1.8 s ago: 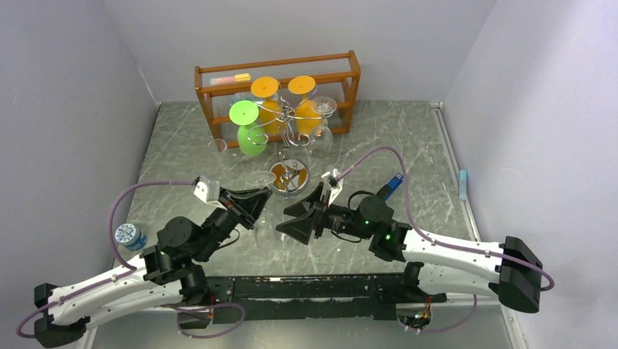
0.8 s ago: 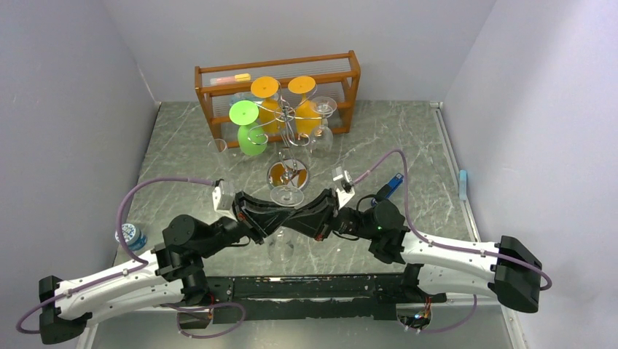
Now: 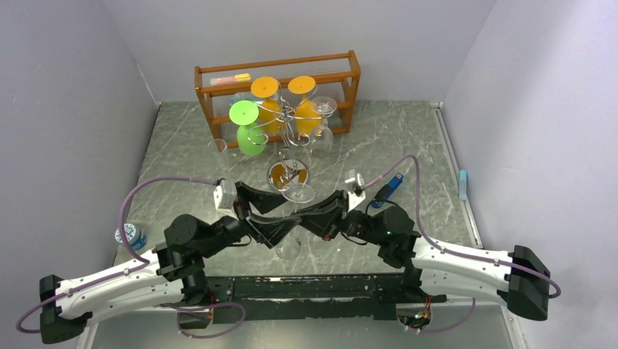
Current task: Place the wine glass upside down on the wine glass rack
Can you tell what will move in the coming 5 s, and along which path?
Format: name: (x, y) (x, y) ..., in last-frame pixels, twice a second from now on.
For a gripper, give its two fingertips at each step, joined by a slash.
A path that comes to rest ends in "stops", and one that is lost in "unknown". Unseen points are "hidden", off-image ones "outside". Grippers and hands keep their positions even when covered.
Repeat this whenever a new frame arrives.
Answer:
clear wine glass: (292, 222) (306, 192) (314, 166) (308, 154) (296, 155) (293, 158) (299, 160) stops
robot's left gripper: (291, 196)/(301, 216) (267, 184)/(286, 201) (241, 187)/(267, 192) (239, 187)/(265, 190) (238, 189)/(265, 192) (237, 190)/(265, 192) (238, 191)/(265, 194) (235, 189)/(264, 192) (226, 184)/(257, 186) (203, 176)/(237, 175) (207, 180)/(240, 179)
robot's right gripper: (291, 214)/(291, 214) (308, 187)/(309, 187) (317, 151)/(318, 151) (308, 143)/(309, 143) (296, 146)/(296, 146) (291, 152)/(292, 151) (299, 152)/(300, 151) (300, 151)/(301, 151) (305, 160)/(317, 151) (325, 171)/(340, 163) (330, 174)/(345, 168)

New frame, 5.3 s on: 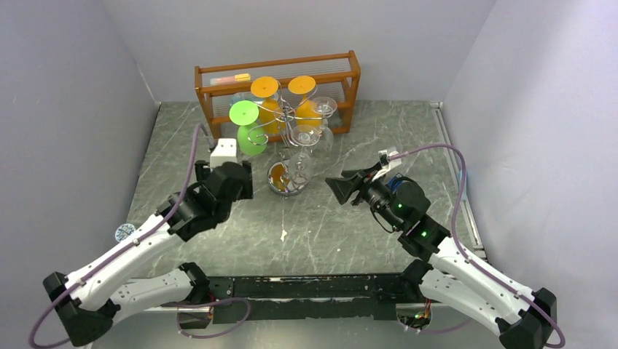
clear champagne flute: hidden (225, 157) (225, 157) (220, 159) (213, 170) (240, 196) (286, 225) (306, 215) (320, 207) (326, 202) (329, 206)
robot's left gripper: (217, 179)/(245, 179) (196, 168)/(220, 160) (192, 156)/(211, 146) (207, 149)/(211, 147) (209, 158)/(209, 158) (248, 181)/(249, 181) (280, 207)/(280, 208) (294, 193)/(294, 193) (311, 196)/(311, 196) (318, 193)/(319, 193) (317, 201)/(318, 201)
robot's right gripper: (328, 177)/(342, 171) (330, 179)/(345, 173) (333, 180)/(347, 175) (333, 180)/(347, 176) (328, 182)/(341, 179) (330, 185)/(340, 184) (335, 186)/(342, 193) (345, 185)/(351, 198) (342, 192)/(346, 207) (344, 196)/(346, 210) (339, 201)/(339, 209)

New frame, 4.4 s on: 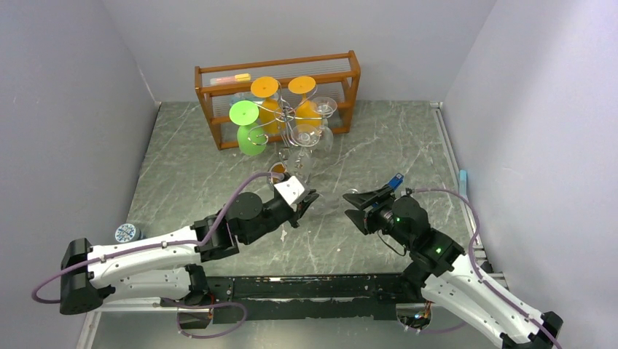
clear champagne flute: (325, 201) (328, 206) (331, 210) (336, 208) (343, 201) (341, 204) (330, 217) (328, 218) (311, 217) (306, 222) (304, 226)
robot's left gripper: (318, 193)/(318, 193) (318, 200)/(318, 201) (311, 206)/(317, 214) (294, 205)/(309, 229) (299, 204)/(316, 225) (318, 196)/(333, 216) (329, 196)/(339, 208) (341, 206)/(341, 206) (319, 202)/(319, 202) (312, 208)/(312, 208) (308, 207)/(309, 210)
robot's right gripper: (345, 195)/(347, 210) (340, 201)/(340, 209) (339, 201)/(338, 202) (344, 194)/(344, 194) (353, 187)/(353, 187) (336, 199)/(336, 198) (327, 211)/(327, 210) (327, 213)/(327, 212) (336, 202)/(342, 184) (316, 189)/(320, 192) (314, 197)/(314, 197)

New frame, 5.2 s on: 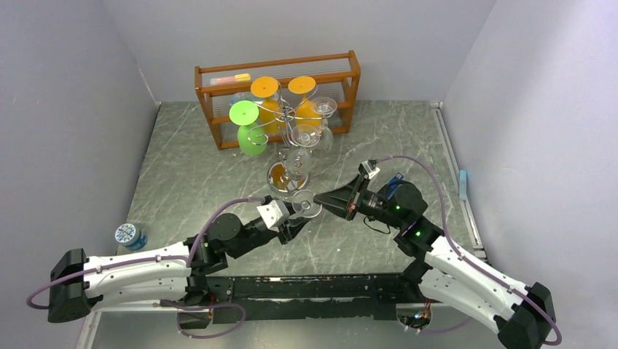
clear champagne flute: (303, 228) (306, 226) (277, 215) (272, 180) (271, 165) (272, 163) (273, 161) (272, 158) (266, 157) (259, 159) (259, 162)
robot's left gripper: (308, 205)/(314, 214) (311, 210)/(313, 213) (286, 198)/(288, 200) (268, 154)/(272, 155) (278, 153)/(280, 155) (281, 151)/(283, 153) (276, 152)/(278, 153) (274, 150)/(276, 152) (268, 147)/(271, 148) (258, 146)/(261, 147) (259, 150)/(262, 152)
robot's right gripper: (314, 198)/(314, 198) (319, 196)/(318, 198) (330, 178)/(333, 186) (328, 178)/(334, 185) (332, 178)/(339, 184) (331, 177)/(339, 183) (320, 164)/(332, 161) (275, 158)/(287, 134) (270, 144)/(280, 123) (274, 142)/(285, 121) (281, 147)/(294, 124)

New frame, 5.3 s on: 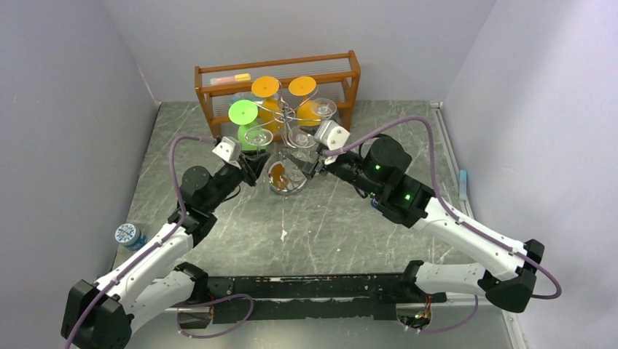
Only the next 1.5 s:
robot's left gripper: (266, 152)/(268, 153) (262, 152)/(272, 159) (244, 162)/(263, 170) (191, 170)/(221, 171)
robot's right gripper: (284, 152)/(299, 127) (294, 161)/(312, 132) (307, 163)/(328, 136) (348, 174)/(376, 167)

